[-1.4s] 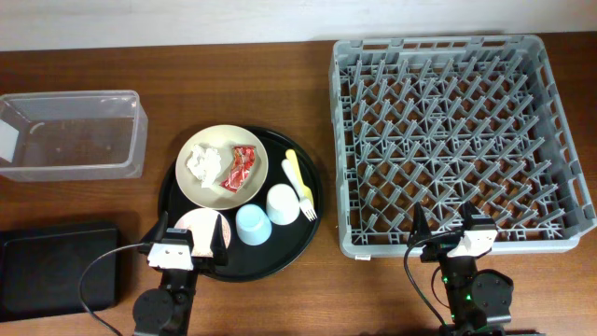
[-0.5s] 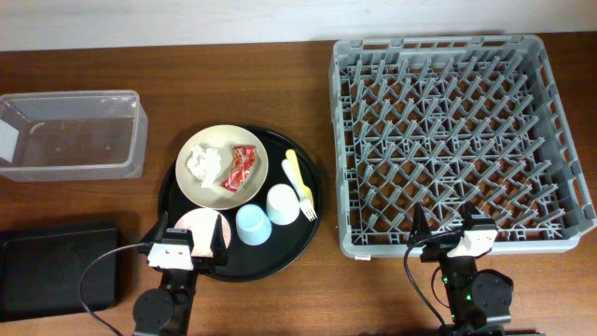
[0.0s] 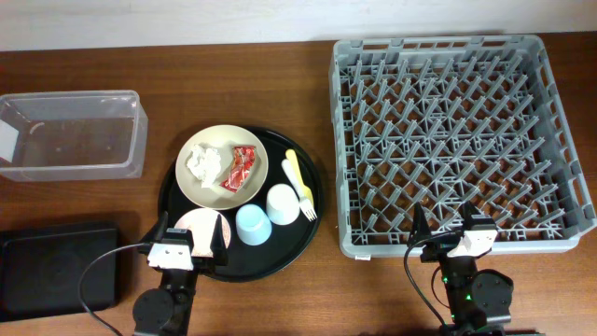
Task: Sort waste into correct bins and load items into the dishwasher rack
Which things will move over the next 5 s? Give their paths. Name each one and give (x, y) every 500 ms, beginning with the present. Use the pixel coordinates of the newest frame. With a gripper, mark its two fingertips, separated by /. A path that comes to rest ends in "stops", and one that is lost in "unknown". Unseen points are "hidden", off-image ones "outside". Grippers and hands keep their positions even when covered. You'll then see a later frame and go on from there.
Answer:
crumpled white napkin: (204, 164) (204, 164) (204, 164) (205, 165) (205, 166) (206, 168) hidden hidden hidden (60, 143) (60, 143)
robot's left gripper: (166, 214)/(216, 217) (166, 213)/(217, 217) (162, 202)/(220, 218) (170, 125)/(226, 134) (197, 157)/(228, 158) (207, 163)/(216, 163) (166, 95)/(166, 95) (24, 116)/(24, 116) (37, 125)/(37, 125) (15, 122)/(48, 105) (160, 118)/(198, 110)

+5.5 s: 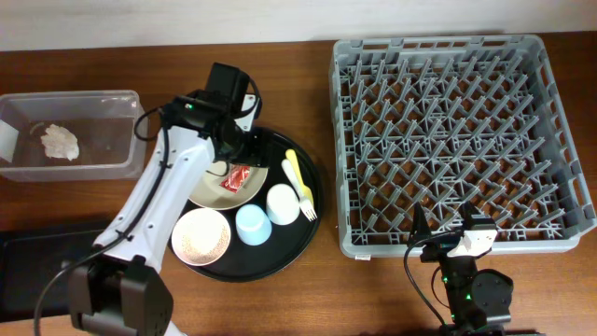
red wrapper: (239, 168) (239, 168) (233, 161) (224, 149) (136, 141) (86, 142) (93, 144) (99, 144) (105, 144) stops
robot's left gripper: (232, 151)/(269, 155) (228, 159)/(261, 163) (220, 165)/(251, 164) (237, 169)/(238, 169) (114, 119)/(114, 119) (75, 130)/(75, 130) (66, 141)/(93, 125) (94, 151)/(141, 123) (182, 207)/(221, 196) (195, 208)/(236, 195) (197, 219)/(240, 208)

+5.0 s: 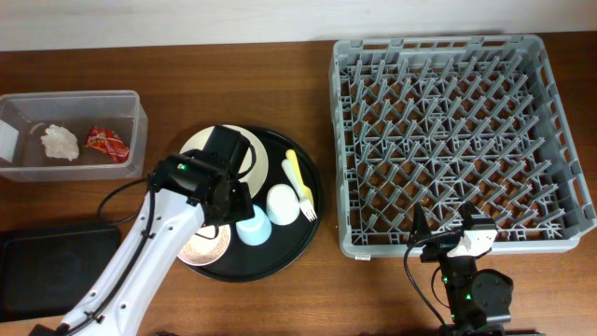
small pink bowl: (201, 236) (201, 236) (201, 236) (201, 236) (201, 236) (201, 236) (198, 236) (195, 235) (190, 216) (76, 217) (70, 223)
robot's left gripper: (197, 219)/(240, 208) (194, 224)/(221, 216) (205, 228)/(230, 220) (206, 223)/(229, 214) (208, 227)/(226, 220) (210, 229)/(227, 223) (218, 227)/(225, 224) (221, 225)/(221, 225) (218, 205)/(218, 205) (102, 195)/(102, 195) (46, 237)/(46, 237)

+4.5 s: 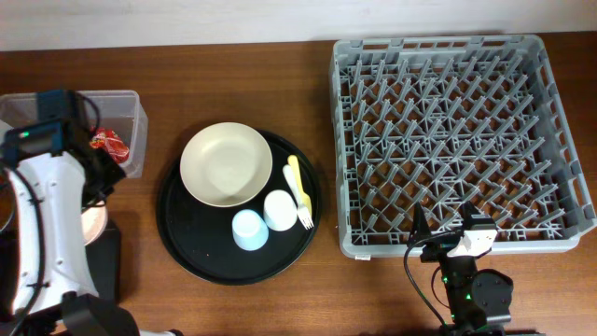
small pink bowl: (76, 217) (70, 223) (64, 229) (58, 234) (45, 234) (32, 234) (28, 236) (35, 234) (42, 189) (113, 209) (175, 229)
robot's left gripper: (102, 195)/(102, 195) (46, 237)/(46, 237) (56, 230)/(56, 230) (59, 219)/(59, 219) (63, 214)/(63, 214) (19, 239)/(19, 239) (16, 241)/(16, 241) (20, 234)/(20, 234) (19, 181)/(19, 181) (133, 189)/(133, 189) (202, 221)/(202, 221)

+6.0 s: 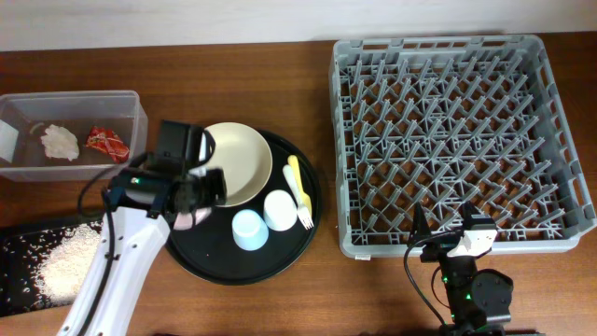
small pink bowl: (182, 201) (206, 168) (237, 155) stops
robot's left gripper: (211, 194)/(211, 194) (241, 154)/(250, 154) (96, 154)/(153, 133) (22, 184)/(80, 145) stops
robot's right gripper: (418, 204)/(465, 203) (418, 204)/(465, 203) (418, 204)/(465, 203) (418, 204)/(465, 203) (413, 206)/(459, 202) (399, 152)/(444, 145) (264, 197)/(305, 175) (267, 201)/(299, 183) (263, 211)/(295, 194) (267, 212)/(293, 198) (270, 211)/(292, 199)

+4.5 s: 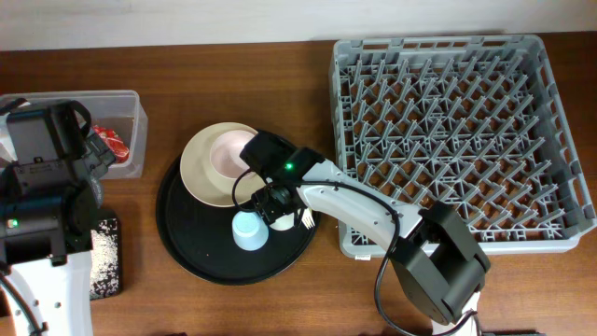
white cup: (281, 210) (281, 210) (310, 197) (398, 161) (500, 164) (515, 168) (507, 167) (502, 166) (496, 167) stops
robot's right gripper: (267, 212)/(293, 198) (270, 211)/(292, 199) (266, 198)/(290, 186) (371, 145)/(397, 143) (494, 143)/(521, 153) (509, 151)/(534, 162) (500, 149)/(523, 159) (497, 148)/(519, 157) (491, 147)/(513, 156) (484, 147)/(521, 160) (303, 181)/(335, 162)

